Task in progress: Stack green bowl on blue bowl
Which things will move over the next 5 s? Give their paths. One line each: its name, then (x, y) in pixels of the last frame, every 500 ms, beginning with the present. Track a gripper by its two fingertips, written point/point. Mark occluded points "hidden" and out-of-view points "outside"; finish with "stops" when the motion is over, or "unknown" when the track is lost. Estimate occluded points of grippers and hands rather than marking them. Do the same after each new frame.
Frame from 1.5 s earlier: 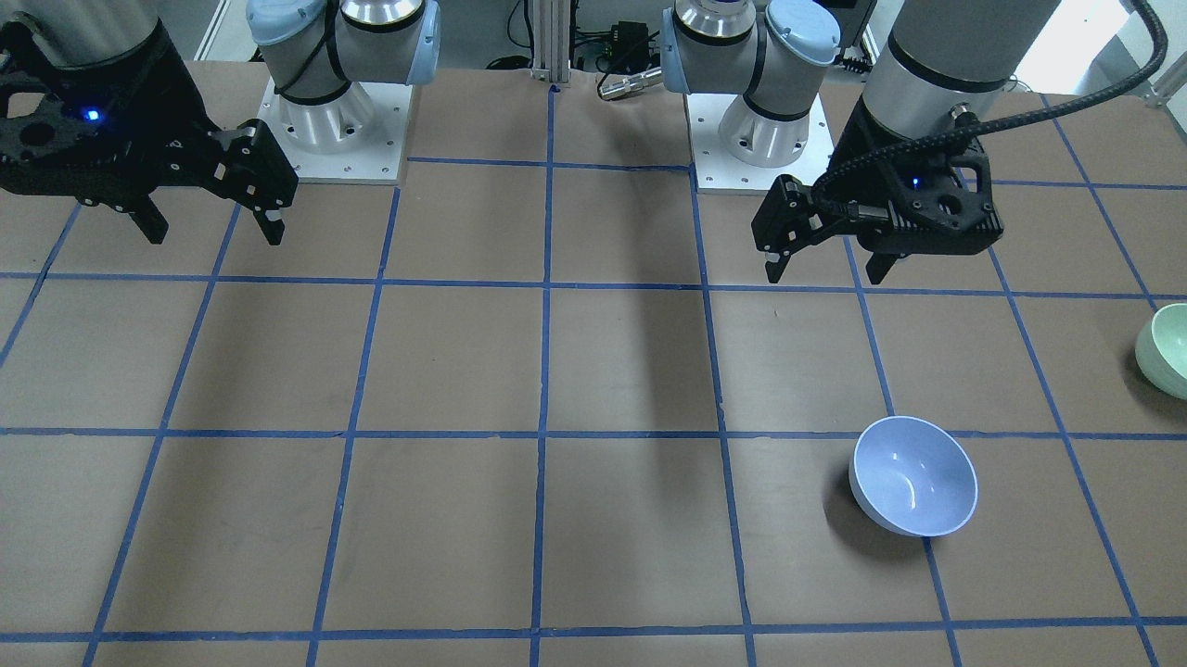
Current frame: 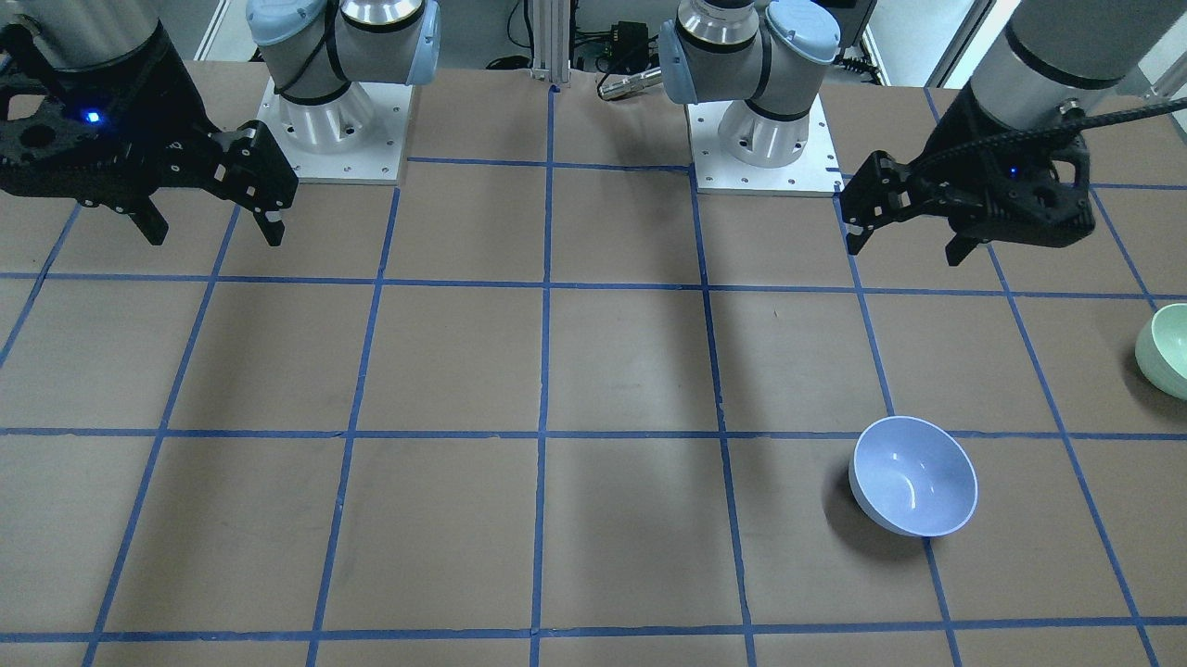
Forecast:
green bowl: (1183, 352) (1183, 352) (1183, 352) (1183, 352) (1183, 352) (1183, 352) (1184, 354) (1184, 356) (1185, 359) (1166, 369) (1140, 382)
robot's left gripper: (947, 260)/(857, 249) (1115, 263)/(1032, 226) outside/(1142, 236) outside outside/(1173, 279) (1173, 354)/(1146, 306) (1162, 362)/(1141, 317) (1160, 349)/(1152, 331) (1176, 337)/(1172, 330) outside outside

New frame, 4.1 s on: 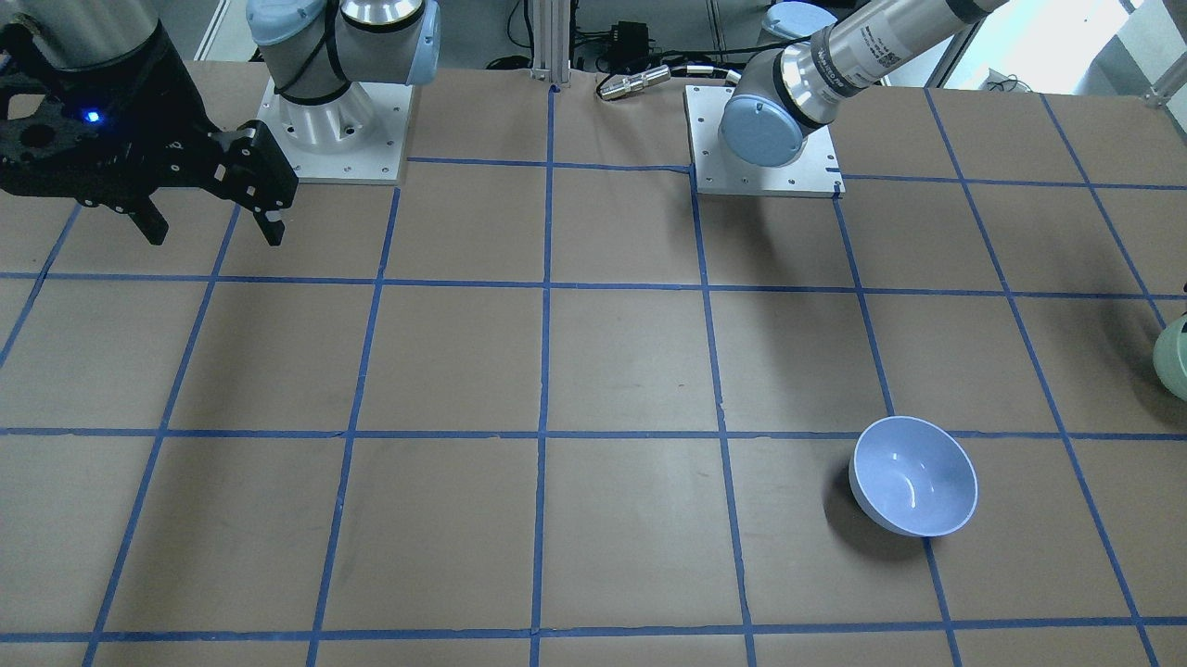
green bowl: (1185, 359) (1159, 372) (1134, 385) (1108, 398) (990, 428) (957, 446) (935, 463) (921, 472) stops
robot's left gripper: (1182, 332)/(1179, 327) outside outside (1079, 356)/(1076, 350) (952, 385)/(950, 379) (920, 406)/(918, 401) (915, 422)/(912, 415) (941, 435)/(918, 384) (999, 343)/(948, 277) (988, 272)/(907, 219) (886, 254)/(795, 222)

